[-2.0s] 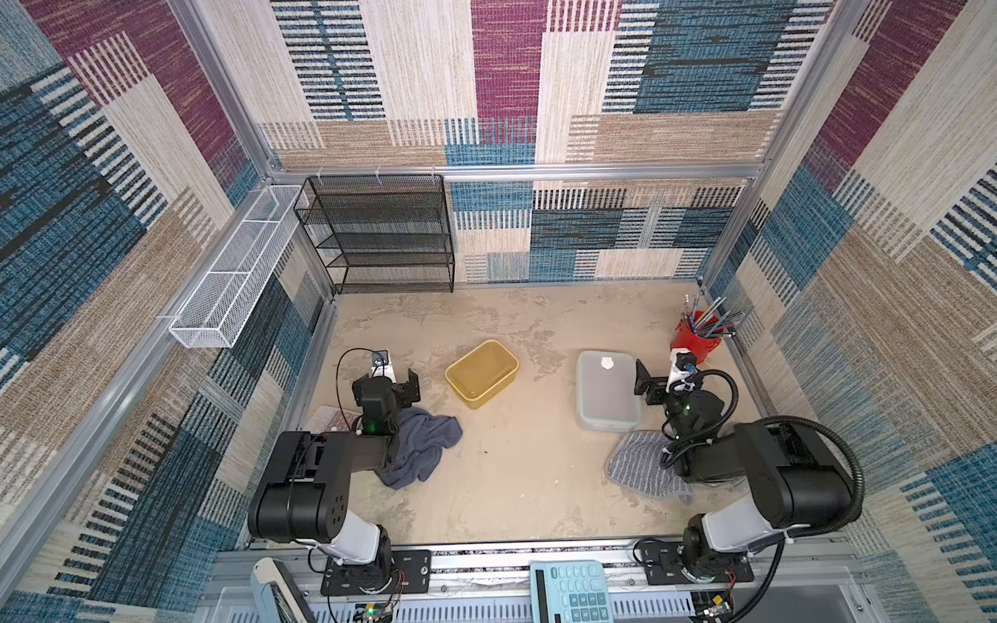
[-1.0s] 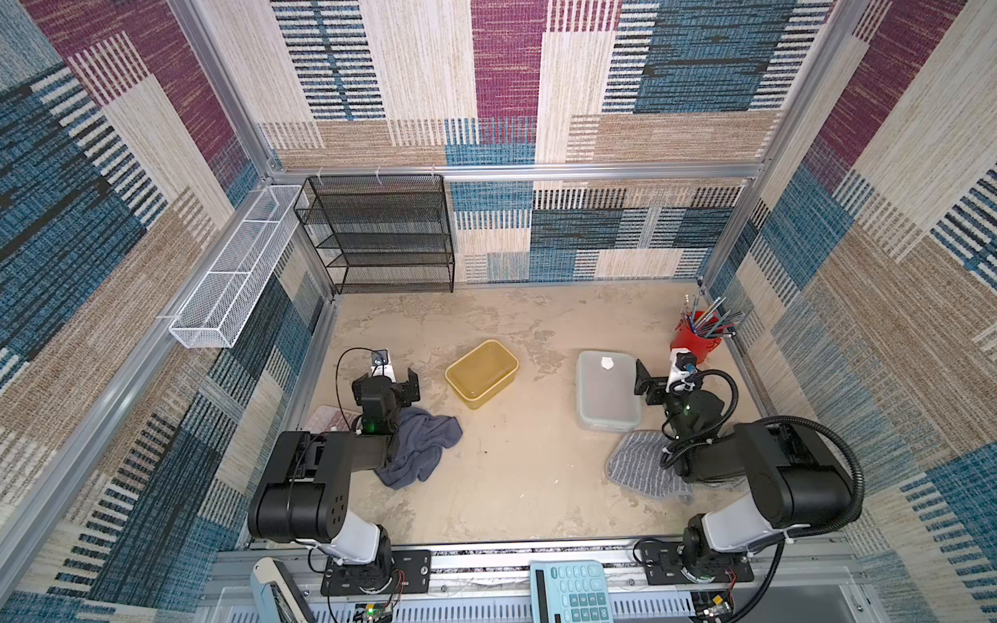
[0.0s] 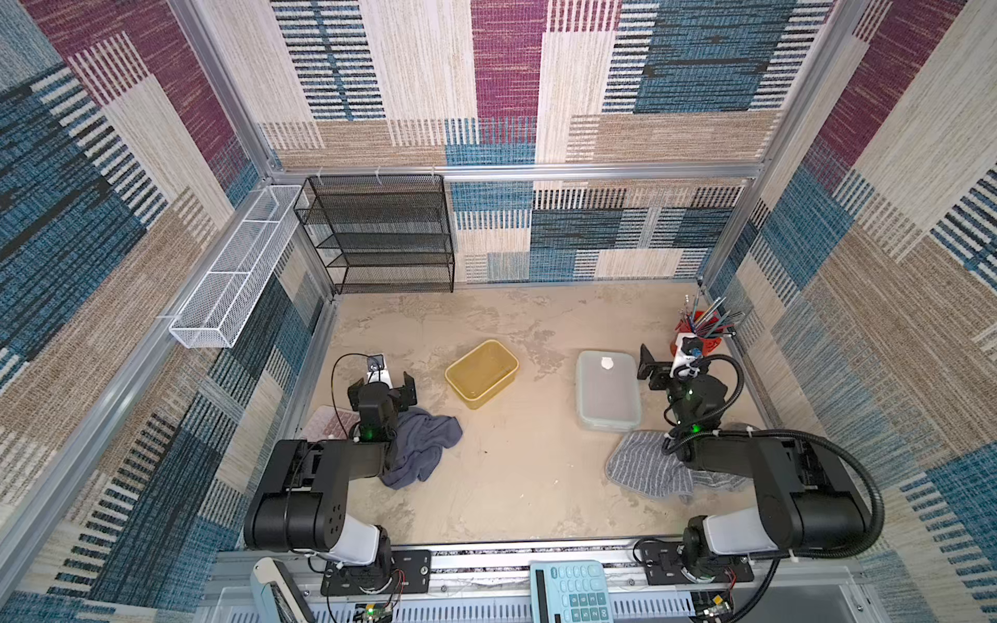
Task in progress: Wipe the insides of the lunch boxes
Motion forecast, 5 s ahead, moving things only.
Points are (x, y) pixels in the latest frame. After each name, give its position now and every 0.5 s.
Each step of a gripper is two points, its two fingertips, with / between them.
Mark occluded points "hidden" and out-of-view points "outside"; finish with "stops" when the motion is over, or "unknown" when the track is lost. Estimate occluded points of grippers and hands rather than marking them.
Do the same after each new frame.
translucent lidded lunch box: (608, 389) (608, 389) (608, 389) (605, 389) (598, 389) (592, 388) (585, 378) stops
robot's left gripper: (364, 380)/(404, 374) (355, 356)/(399, 348) (452, 347)/(495, 355) (531, 365)/(569, 378) (559, 386)/(593, 393) (561, 394)/(590, 395) (552, 370)/(580, 366) (549, 378)/(576, 373) (551, 386)/(579, 382) (560, 390)/(584, 386) (563, 390)/(586, 386)
robot's right gripper: (644, 346)/(684, 346) (639, 344)/(674, 348) (628, 364)/(655, 372) (621, 373)/(640, 382) (609, 374)/(620, 383) (606, 366)/(615, 376) (602, 352)/(613, 365) (607, 358)/(621, 375) (611, 367)/(619, 385) stops

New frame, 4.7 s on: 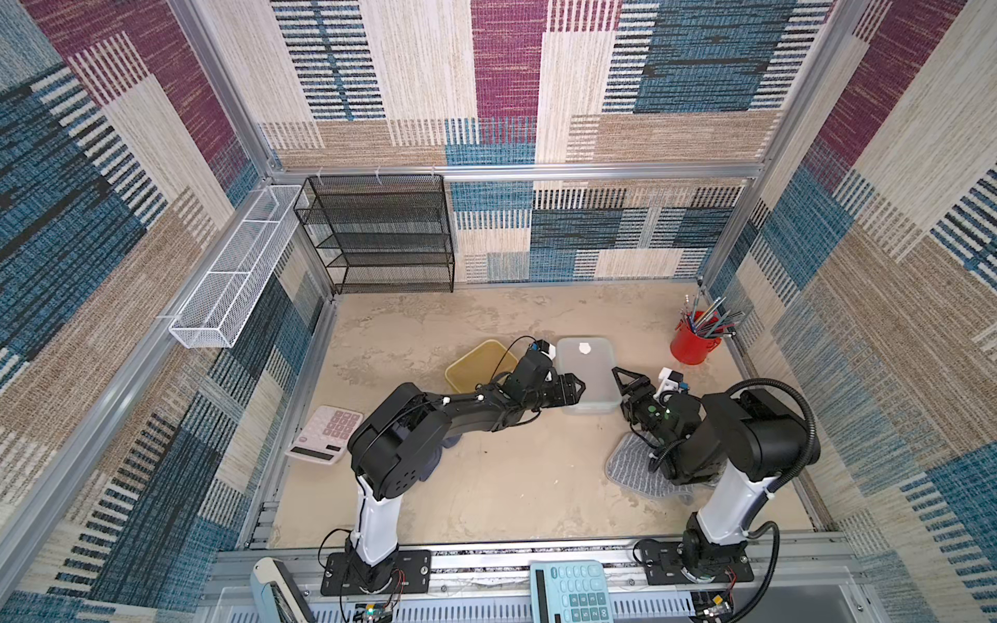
robot's left gripper: (561, 390)/(585, 386) (563, 391)/(585, 387) (567, 387)/(585, 382) (566, 385)/(584, 380) (563, 386)/(582, 381) (561, 383)/(583, 379) (556, 380)/(590, 379) (556, 376)/(589, 374) (543, 380)/(578, 379) (551, 373)/(582, 371) (562, 371)/(590, 370)

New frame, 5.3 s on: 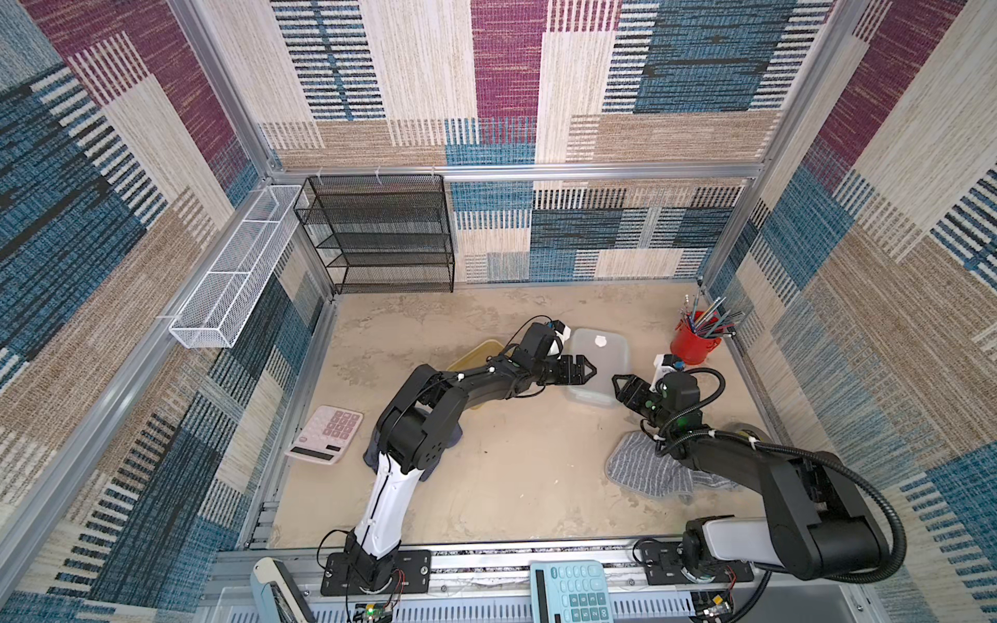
robot's right gripper: (614, 378)/(632, 388) (625, 362)/(649, 371) (609, 348)/(630, 354) (604, 353)/(618, 357) (603, 353)/(616, 357) (603, 352)/(616, 356) (603, 352)/(616, 356) (602, 351)/(614, 355) (602, 349)/(628, 358) (626, 361)/(657, 375) (614, 373)/(638, 387)

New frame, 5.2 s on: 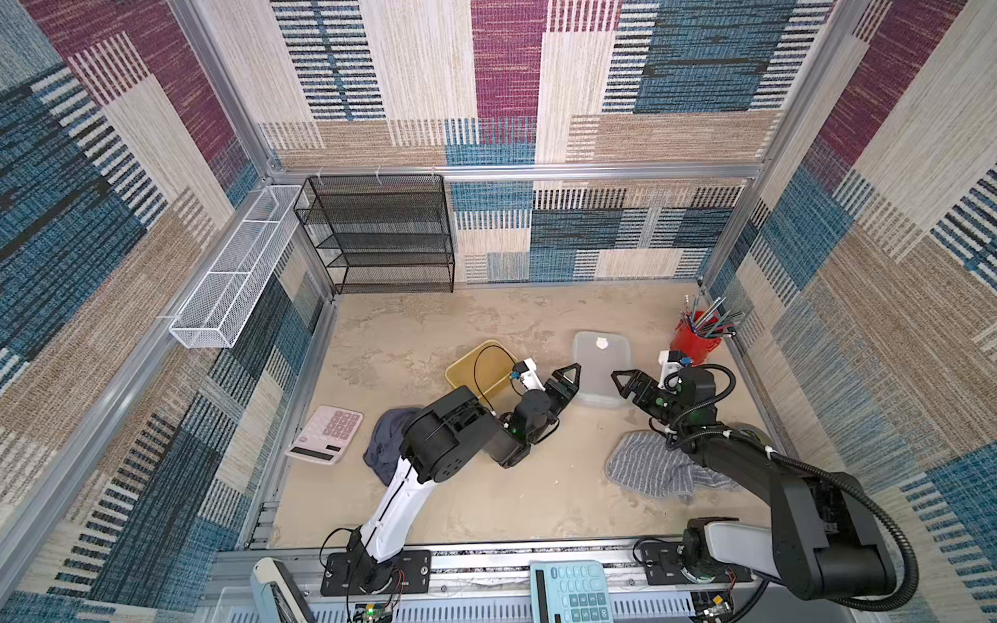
robot's left gripper: (569, 380)/(579, 366) (563, 377)/(574, 360) (569, 374)/(578, 358) (573, 370)/(580, 357) (574, 369)/(579, 360) (572, 367)/(575, 362) (569, 370)/(573, 361) (566, 368)/(572, 356) (566, 361)/(579, 347) (564, 336)/(591, 324) (570, 316)/(599, 314)
robot's right gripper: (613, 374)/(634, 389) (606, 376)/(626, 391) (623, 362)/(646, 373) (610, 365)/(625, 370) (604, 365)/(618, 369) (602, 364)/(617, 367) (602, 364)/(617, 367) (597, 361)/(624, 368) (610, 360)/(642, 369) (619, 381)/(650, 394) (612, 392)/(636, 407)

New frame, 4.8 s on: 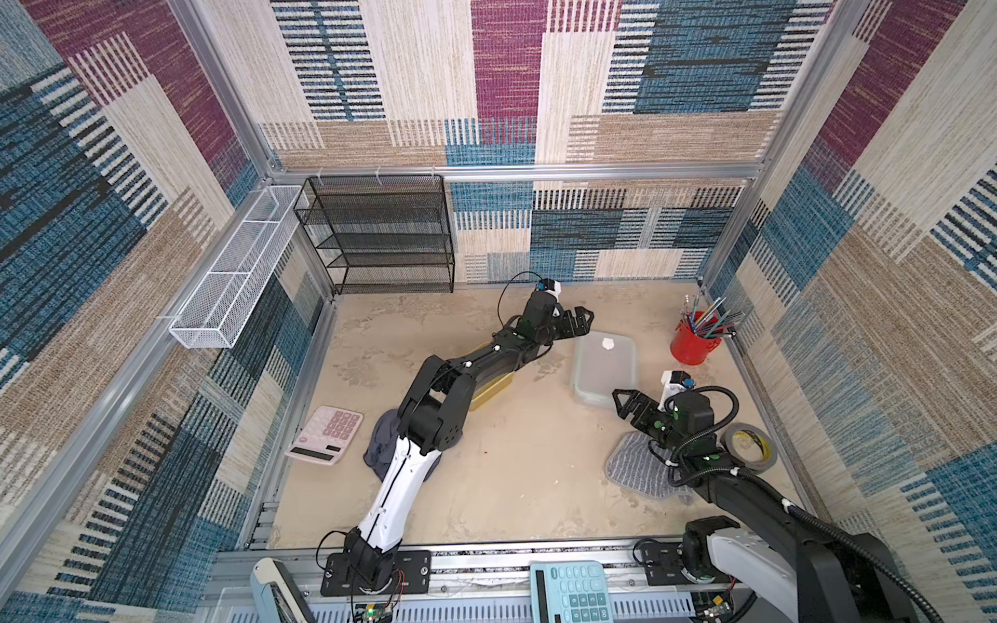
translucent lidded lunch box: (604, 369) (604, 369) (601, 363) (596, 362) (588, 363) (583, 366) stops
robot's left gripper: (565, 320)/(595, 315) (583, 316)/(608, 318) (587, 328)/(608, 332) (568, 336)/(589, 339) (548, 351)/(572, 350) (533, 360)/(558, 355) (542, 347)/(567, 343) (546, 358)/(569, 356) (539, 362)/(564, 358) (545, 348)/(572, 347) (564, 353)/(586, 353)
robot's right gripper: (614, 392)/(640, 407) (610, 385)/(633, 400) (608, 370)/(631, 386) (603, 348)/(628, 364) (592, 323)/(616, 337) (600, 317)/(627, 330) (603, 353)/(628, 366) (599, 352)/(617, 365) (592, 332)/(612, 347) (601, 340)/(622, 357) (607, 346)/(620, 362)

